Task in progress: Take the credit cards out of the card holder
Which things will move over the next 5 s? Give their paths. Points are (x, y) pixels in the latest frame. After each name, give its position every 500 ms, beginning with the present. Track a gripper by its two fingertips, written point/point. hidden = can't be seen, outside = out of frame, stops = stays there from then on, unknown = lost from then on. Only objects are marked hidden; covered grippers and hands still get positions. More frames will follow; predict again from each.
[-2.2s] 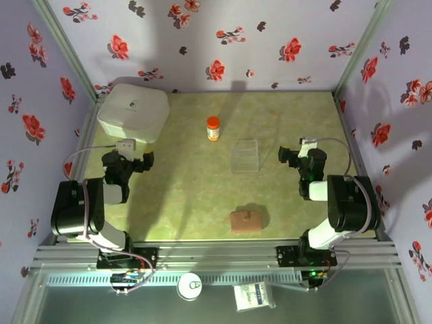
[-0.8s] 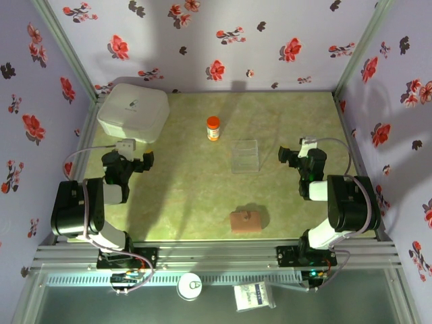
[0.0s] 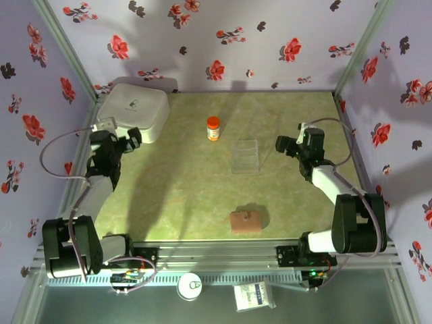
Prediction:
clear plastic tray: (245, 157) (245, 157) (245, 157) (244, 153) (243, 149) (243, 145) stops
robot's left gripper: (108, 134)/(131, 127) (114, 138)/(134, 126) (122, 138)/(142, 127) (114, 142)/(133, 129) (112, 142)/(131, 130) stops
robot's right gripper: (280, 139)/(300, 142) (267, 148)/(281, 151) (250, 172)/(263, 173) (237, 172)/(252, 173) (232, 160)/(246, 161) (235, 154)/(249, 155) (234, 159)/(250, 158) (237, 203)/(244, 185) (249, 232)/(246, 207) (246, 232)/(243, 208) (246, 233)/(243, 212)

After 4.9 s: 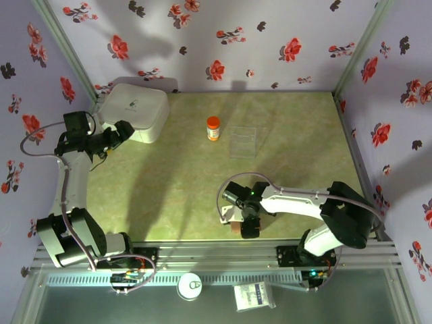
brown leather card holder: (246, 222) (242, 216) (232, 196) (237, 180) (236, 178) (234, 178) (233, 179) (232, 181) stops
robot's left gripper: (112, 143)/(129, 129) (111, 143)/(129, 129) (118, 143)/(134, 130) (151, 152)/(168, 142) (173, 160)/(189, 151) (183, 164)/(199, 157) (187, 164)/(203, 157) (194, 164)/(208, 157) (216, 166)/(219, 165) (221, 170)/(221, 170) (219, 176)/(219, 176)
robot's right gripper: (246, 233)/(243, 211) (244, 229)/(242, 213) (226, 201)/(234, 190) (229, 181)/(242, 179) (227, 178)/(239, 178) (224, 178)/(242, 179) (220, 180)/(236, 181) (220, 182)/(237, 182) (226, 178)/(235, 178) (229, 178)/(240, 178) (224, 183)/(238, 186)

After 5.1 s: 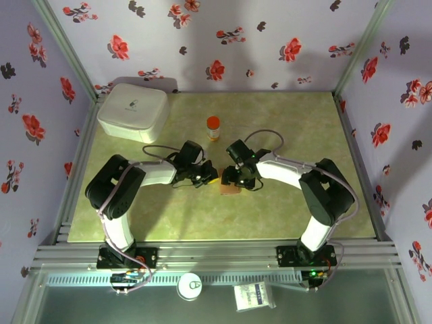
robot's left gripper: (219, 176)/(219, 176) (216, 171)/(216, 171) (213, 173)/(213, 173) (214, 171)/(214, 171) (219, 171)/(219, 171) (227, 177)/(227, 177) (225, 179)/(225, 179) (226, 177)/(226, 177) (226, 174)/(226, 174) (227, 172)/(227, 172) (221, 165)/(221, 165)
robot's right gripper: (225, 183)/(238, 185) (224, 175)/(233, 176) (223, 179)/(232, 179) (226, 181)/(232, 181) (229, 180)/(231, 180) (230, 180)/(231, 180) (238, 180)/(238, 180) (240, 179)/(244, 179) (241, 178)/(245, 178) (238, 179)/(241, 179) (238, 180)/(240, 181)

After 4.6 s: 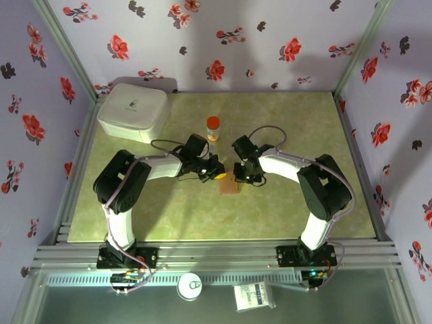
gold credit card: hidden hidden hidden (229, 179) (228, 181) (229, 183) (229, 182) (220, 182) stops
robot's left gripper: (226, 171)/(226, 171) (218, 163)/(218, 163) (204, 161)/(204, 161) (199, 162)/(199, 162) (201, 163)/(201, 163) (214, 172)/(214, 172) (213, 173)/(213, 173) (209, 172)/(209, 172) (207, 180)/(207, 180) stops
robot's right gripper: (238, 180)/(241, 180) (238, 180)/(239, 180) (242, 176)/(243, 176) (236, 172)/(237, 172) (232, 171)/(233, 171) (253, 178)/(253, 178) (254, 183)/(255, 183) (245, 182)/(246, 181) (245, 183)/(246, 182) (246, 183)/(249, 182) (250, 183)/(251, 183)

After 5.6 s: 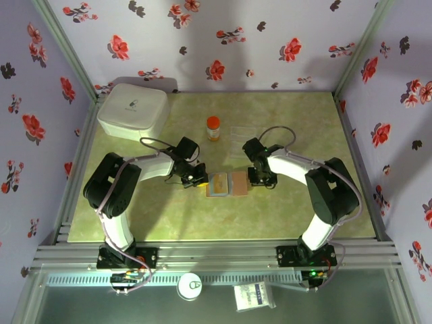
robot's left gripper: (206, 181)/(206, 181) (206, 181)/(206, 181) (205, 182)/(205, 182) (205, 180)/(205, 180) (211, 176)/(211, 176) (217, 176)/(217, 176) (215, 180)/(215, 180) stops
robot's right gripper: (255, 183)/(261, 183) (255, 185)/(261, 185) (254, 175)/(262, 175) (238, 172)/(246, 172) (232, 182)/(239, 182) (230, 180)/(237, 181) (223, 177)/(229, 179) (219, 178)/(224, 179) (220, 180)/(224, 181) (222, 179)/(226, 180) (223, 179)/(227, 180)

